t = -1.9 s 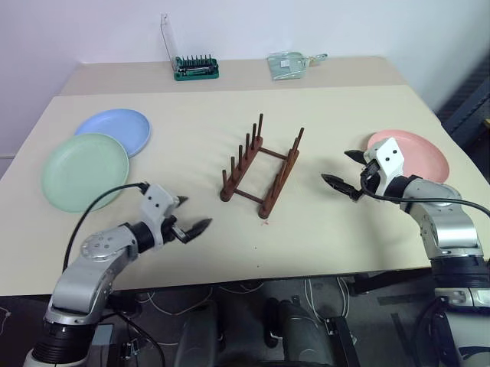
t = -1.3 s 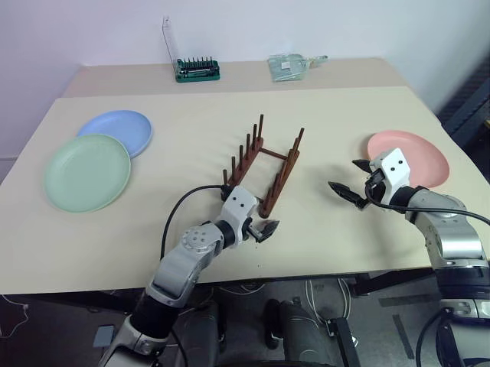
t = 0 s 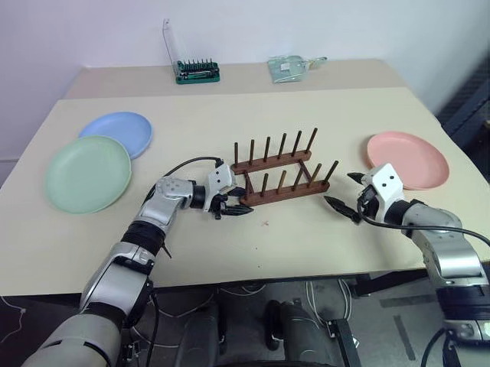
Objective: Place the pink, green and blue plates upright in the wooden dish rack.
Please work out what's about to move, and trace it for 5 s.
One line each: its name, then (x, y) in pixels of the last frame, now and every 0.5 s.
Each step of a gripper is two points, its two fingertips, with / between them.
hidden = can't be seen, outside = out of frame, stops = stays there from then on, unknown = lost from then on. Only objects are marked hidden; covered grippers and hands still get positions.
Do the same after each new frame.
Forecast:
wooden dish rack: (281, 171) (272, 171) (279, 165) (276, 151) (276, 150) (279, 151) (282, 149) (282, 148) (280, 148) (276, 149) (282, 149)
pink plate: (408, 160) (396, 156) (407, 162) (399, 159) (400, 157) (409, 155) (358, 101) (326, 87) (324, 118) (318, 120) (327, 122)
green plate: (88, 174) (78, 180) (92, 175) (83, 180) (80, 180) (83, 179) (85, 177) (86, 176) (85, 176) (79, 179) (85, 174)
blue plate: (115, 138) (103, 143) (118, 140) (109, 144) (106, 143) (109, 142) (112, 140) (113, 138) (111, 139) (105, 141) (111, 137)
left gripper: (247, 191)/(254, 209) (231, 198)/(238, 211) (248, 199)/(252, 205) (236, 179)/(240, 182) (276, 201)/(279, 207) (272, 208)/(276, 214) (271, 208)/(275, 215) (269, 210)/(273, 216) (252, 200)/(266, 207) (164, 146)/(232, 158) (57, 184)/(88, 180)
right gripper: (347, 174)/(323, 196) (340, 192)/(330, 202) (309, 187)/(304, 189) (312, 177)/(308, 180) (377, 172)/(369, 185) (382, 164)/(378, 170) (353, 103)/(350, 107) (333, 76)/(330, 78) (327, 82)/(321, 89) (304, 53)/(286, 86) (250, 109)/(237, 142)

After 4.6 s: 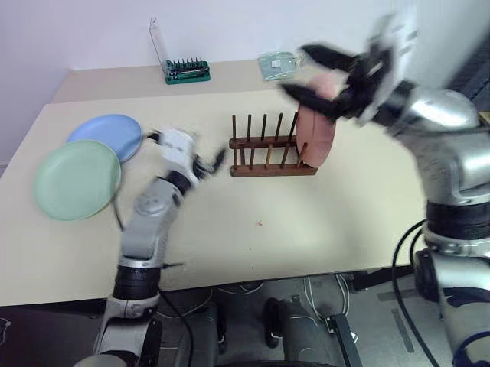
pink plate: (317, 121) (329, 122) (329, 122) (329, 122) (324, 122) (324, 122) (323, 122) (321, 122) stops
green plate: (77, 180) (87, 173) (87, 173) (106, 144) (199, 87) (214, 82) (224, 75) (266, 39) (273, 70) (282, 90) (282, 103)
blue plate: (103, 141) (113, 136) (113, 136) hidden (108, 138) (108, 137) (108, 137) (105, 137) stops
left gripper: (147, 135)/(225, 148) (34, 196)/(54, 188) (75, 197)/(78, 203) (73, 173)/(76, 177) (155, 98)/(158, 105) (138, 67)/(142, 80) (109, 29)/(115, 50) (152, 147)/(169, 155) (202, 188)/(216, 198) (205, 191)/(221, 201) (186, 178)/(209, 186)
right gripper: (299, 47)/(279, 85) (237, 125)/(226, 157) (239, 127)/(227, 158) (249, 125)/(234, 166) (221, 112)/(223, 152) (226, 118)/(228, 143) (230, 126)/(233, 133) (266, 47)/(263, 50) (274, 70)/(271, 72) (282, 75)/(275, 83) (283, 60)/(267, 83)

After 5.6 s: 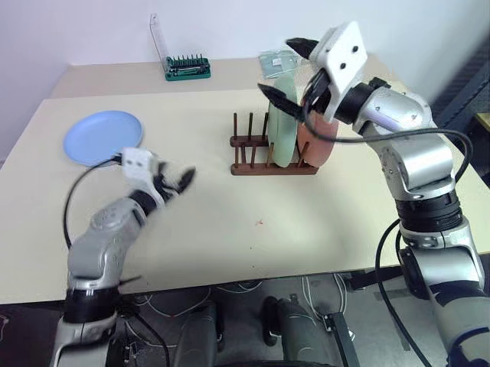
blue plate: (103, 138) (107, 137) (131, 111) (180, 95) (202, 93) (204, 86) (220, 83) (243, 86) (248, 101) (250, 115) (251, 121)
left gripper: (163, 162)/(195, 167) (104, 147)/(116, 146) (113, 131)/(116, 137) (147, 122)/(150, 129) (164, 119)/(168, 128) (104, 75)/(110, 94) (105, 91)/(116, 110) (169, 163)/(189, 173) (185, 181)/(206, 191) (187, 186)/(207, 195) (185, 188)/(205, 198)
right gripper: (285, 41)/(257, 84) (250, 66)/(230, 112) (240, 94)/(227, 138) (226, 116)/(224, 155) (222, 131)/(226, 150) (223, 131)/(227, 138) (228, 116)/(229, 121) (236, 99)/(234, 102) (269, 104)/(261, 114) (319, 111)/(302, 134) (354, 122)/(333, 148)

